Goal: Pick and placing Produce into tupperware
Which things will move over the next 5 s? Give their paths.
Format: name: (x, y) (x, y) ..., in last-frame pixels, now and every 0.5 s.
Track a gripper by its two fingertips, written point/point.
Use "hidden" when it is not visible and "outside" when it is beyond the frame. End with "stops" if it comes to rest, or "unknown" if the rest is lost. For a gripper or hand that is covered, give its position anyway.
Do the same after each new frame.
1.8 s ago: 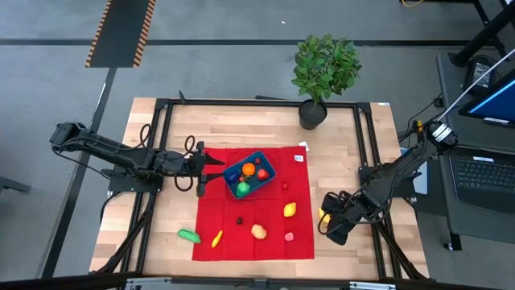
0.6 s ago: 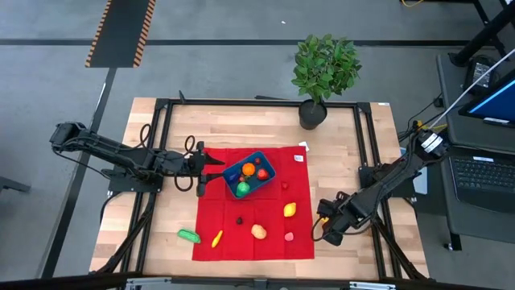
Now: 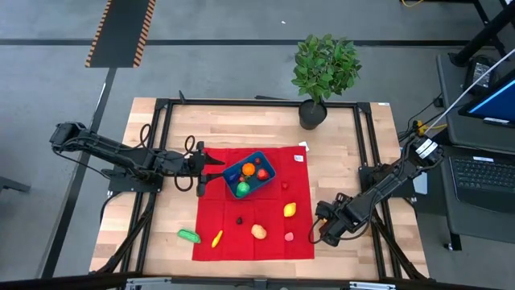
yellow banana: hidden hidden hidden (308, 200) (305, 190) (315, 178) (318, 176) (317, 180) (312, 167) (299, 165) (278, 164)
robot's right gripper: (327, 225)/(332, 214) (327, 223)/(331, 214) (319, 221)/(323, 214) (302, 201)/(305, 194) (298, 195)/(301, 187) (313, 179)/(315, 171) (315, 192)/(314, 184) (313, 189)/(312, 181) (308, 175)/(308, 167) (294, 174)/(294, 166) (277, 171)/(275, 164)

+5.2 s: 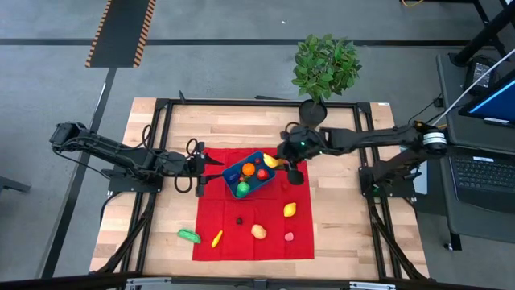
yellow banana: (274, 161) (264, 160) (257, 163) (256, 167) (255, 171) (253, 176) (257, 183) stops
robot's right gripper: (272, 169)/(271, 161) (265, 168)/(263, 160) (260, 170)/(258, 163) (260, 177)/(259, 171) (258, 181)/(256, 175) (258, 185)/(257, 178) (259, 187)/(257, 178) (257, 183)/(255, 172) (262, 181)/(260, 169) (278, 181)/(276, 170) (286, 173)/(284, 162)

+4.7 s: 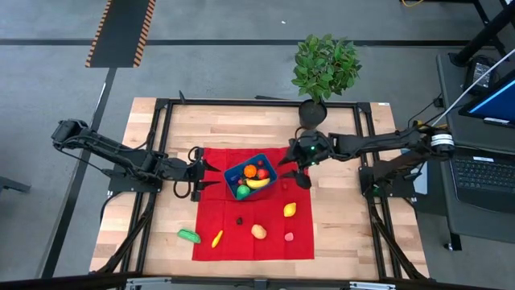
robot's right gripper: (280, 177)/(279, 166) (289, 175)/(287, 164) (288, 176)/(287, 166) (290, 181)/(290, 170) (286, 186)/(287, 176) (286, 188)/(288, 179) (287, 190)/(289, 181) (285, 191)/(287, 182) stops

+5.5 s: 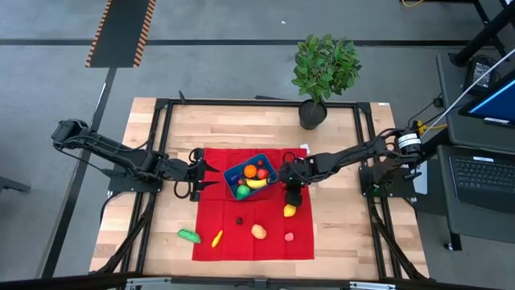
robot's right gripper: (286, 189)/(286, 184) (286, 184)/(287, 180) (284, 188)/(285, 183) (285, 189)/(287, 178) (288, 180)/(290, 173) (293, 176)/(293, 175) (295, 174)/(295, 174) (297, 167)/(297, 167) (294, 168)/(294, 168) (285, 170)/(285, 170) (283, 179)/(283, 172)

